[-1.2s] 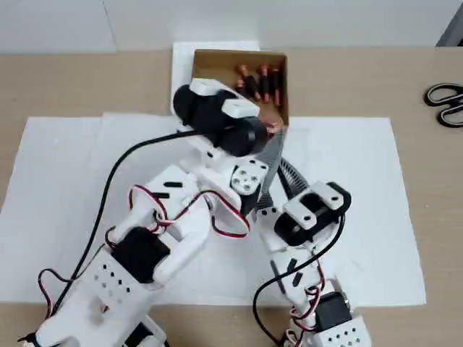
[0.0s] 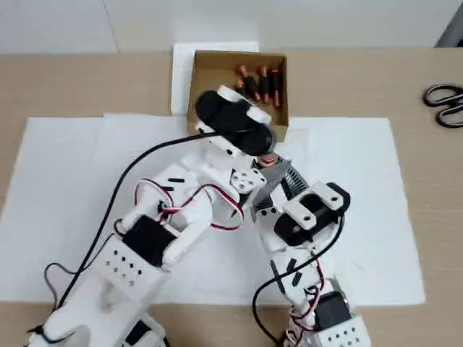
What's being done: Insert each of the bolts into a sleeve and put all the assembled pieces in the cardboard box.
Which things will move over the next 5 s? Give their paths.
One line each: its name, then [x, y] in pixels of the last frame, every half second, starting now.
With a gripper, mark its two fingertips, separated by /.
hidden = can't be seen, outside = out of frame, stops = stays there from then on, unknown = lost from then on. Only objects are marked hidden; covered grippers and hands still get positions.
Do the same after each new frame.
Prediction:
copper bolt with black sleeve: [268, 165] [275, 169] [283, 173] [289, 176] hidden hidden hidden hidden hidden hidden hidden
copper bolt with black sleeve: [242, 100] [242, 100] [242, 100] [242, 100] [242, 100] [242, 100] [241, 100] [242, 100] [237, 101] [227, 103] [217, 103]
left gripper: [257, 146]/[289, 162] [207, 143]/[234, 153] [158, 141]/[180, 145] [118, 140]/[136, 139] [116, 146]/[133, 145] [114, 150]/[131, 150] stops
right gripper: [256, 171]/[279, 159] [265, 175]/[285, 165] [274, 179]/[291, 172] [278, 173]/[292, 168] [264, 128]/[277, 124] [250, 95]/[264, 91] [247, 100]/[261, 96] [247, 100]/[261, 96] [243, 102]/[262, 97] [241, 101]/[264, 96] [243, 99]/[265, 94]

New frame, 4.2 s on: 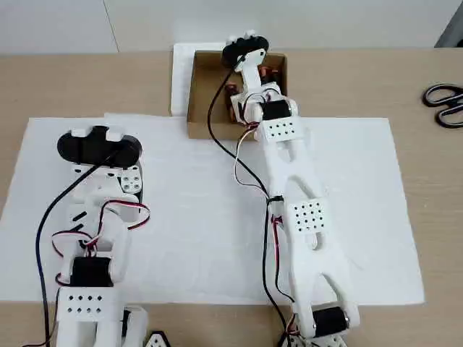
copper bolt with black sleeve: [233, 103] [223, 103] [213, 103] [211, 103] [221, 103] [230, 102] stops
left gripper: [114, 150]/[131, 150] [114, 150]/[131, 150] [114, 150]/[131, 150] [116, 154]/[132, 154] [122, 163]/[136, 164] [127, 172]/[140, 173] [129, 179]/[142, 180] [131, 185]/[145, 185] [133, 189]/[148, 190] [137, 194]/[150, 195] [140, 198]/[153, 200]
right gripper: [240, 103]/[263, 98] [242, 100]/[264, 95] [244, 98]/[266, 93] [250, 113]/[271, 108] [262, 154]/[281, 149] [274, 196]/[290, 191] [278, 203]/[293, 199] stops

